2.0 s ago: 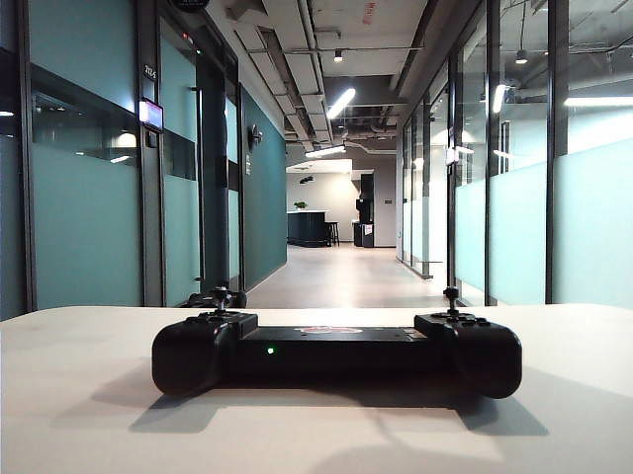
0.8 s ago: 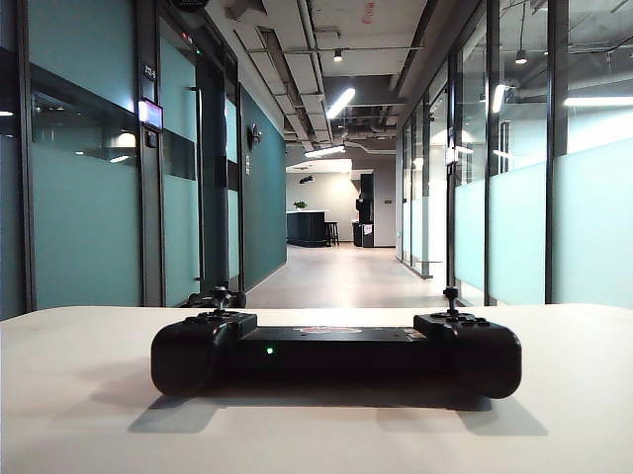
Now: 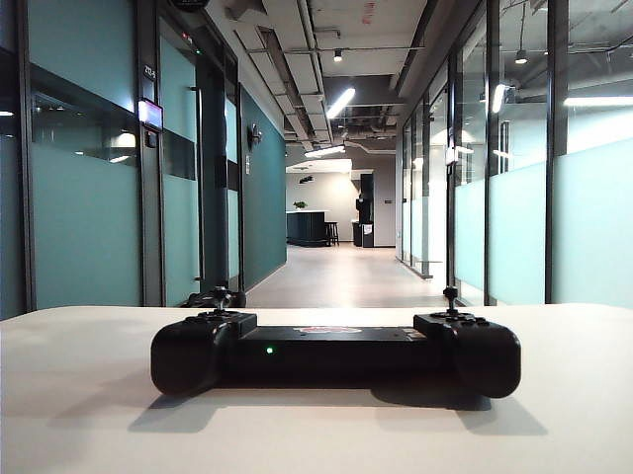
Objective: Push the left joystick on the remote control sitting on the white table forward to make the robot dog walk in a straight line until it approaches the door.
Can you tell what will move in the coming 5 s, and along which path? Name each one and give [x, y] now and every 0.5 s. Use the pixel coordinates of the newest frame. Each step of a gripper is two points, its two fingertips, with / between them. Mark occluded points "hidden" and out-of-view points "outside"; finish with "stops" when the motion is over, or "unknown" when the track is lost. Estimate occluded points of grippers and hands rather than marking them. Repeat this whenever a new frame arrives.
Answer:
black remote control: [336, 354] [336, 354] [336, 354] [336, 354] [336, 354] [336, 356] [336, 356] [336, 356] [337, 354] [346, 352] [358, 355]
robot's left gripper: outside [192, 28]/[192, 28] [209, 63]/[209, 63] [218, 50]/[218, 50] [221, 46]/[221, 46] [221, 46]/[221, 46] [221, 46]/[221, 46] [221, 46]/[221, 46] [221, 46]/[221, 46] [215, 116]/[215, 116] [214, 222]/[214, 222]
robot's right gripper: outside [519, 78]/[519, 78] [458, 190]/[554, 213] [454, 275]/[542, 288] [437, 339]/[522, 347] [427, 350]/[511, 357] [427, 355]/[513, 364] [425, 357]/[509, 365] [445, 378]/[501, 381] [460, 380]/[520, 384] [466, 381]/[527, 385]

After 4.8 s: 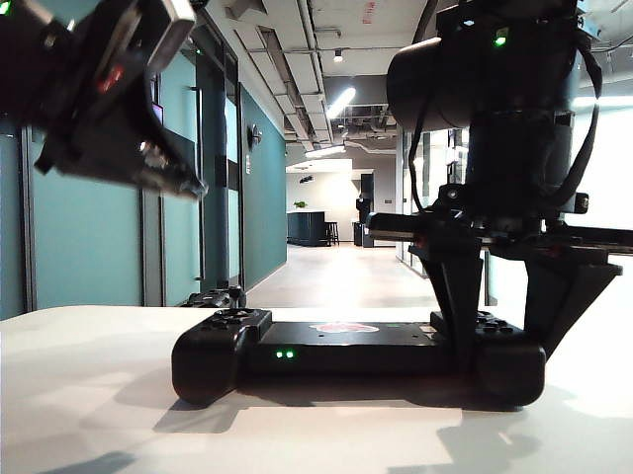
black robot dog: [214, 308] [214, 308] [214, 308] [214, 308] [215, 308] [220, 306] [234, 299] [247, 290] [257, 283] [265, 278] [273, 274]
robot's left gripper: [209, 200]/[209, 200] [233, 287]/[233, 287] [245, 298]/[245, 298] [254, 304]/[254, 304] [258, 307]/[258, 307] stops

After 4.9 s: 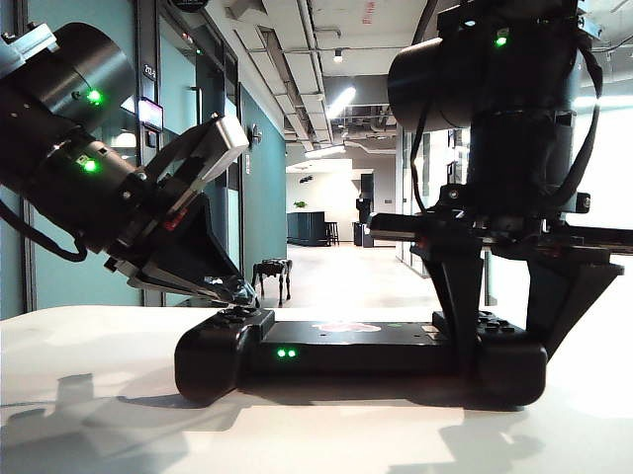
black remote control: [361, 355] [361, 355] [361, 355] [361, 356] [364, 355] [372, 355] [379, 355] stops
black robot dog: [272, 275] [278, 270] [284, 267] [288, 266] stops
robot's left gripper: [260, 305]/[260, 305] [261, 302]/[261, 302] [261, 302]/[261, 302] [248, 146]/[248, 146] outside outside outside outside outside outside [6, 2]/[6, 2]
robot's right gripper: [466, 380]/[527, 385] [466, 380]/[527, 385] [467, 380]/[527, 385] [468, 381]/[528, 385] [465, 381]/[531, 384] [486, 336]/[559, 329] [519, 194]/[522, 194] [530, 2]/[530, 2] [540, 13]/[541, 13] stops

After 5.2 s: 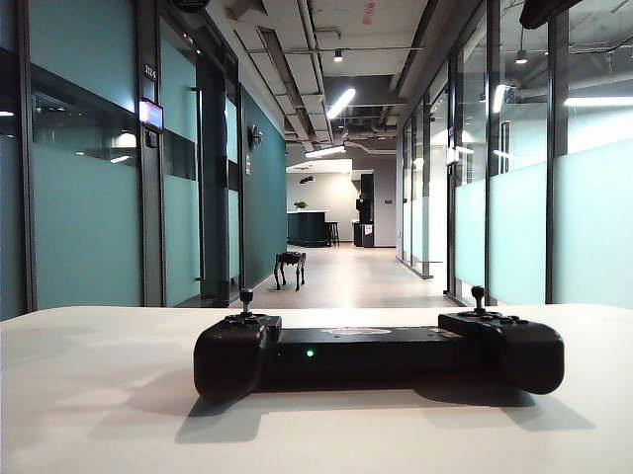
robot's right gripper: [540, 14]/[540, 14] [540, 15]/[540, 15] [540, 15]/[540, 15] [540, 15]/[540, 15] [540, 15]/[540, 15] [540, 15]/[540, 15] [539, 16]/[540, 16] outside outside outside outside

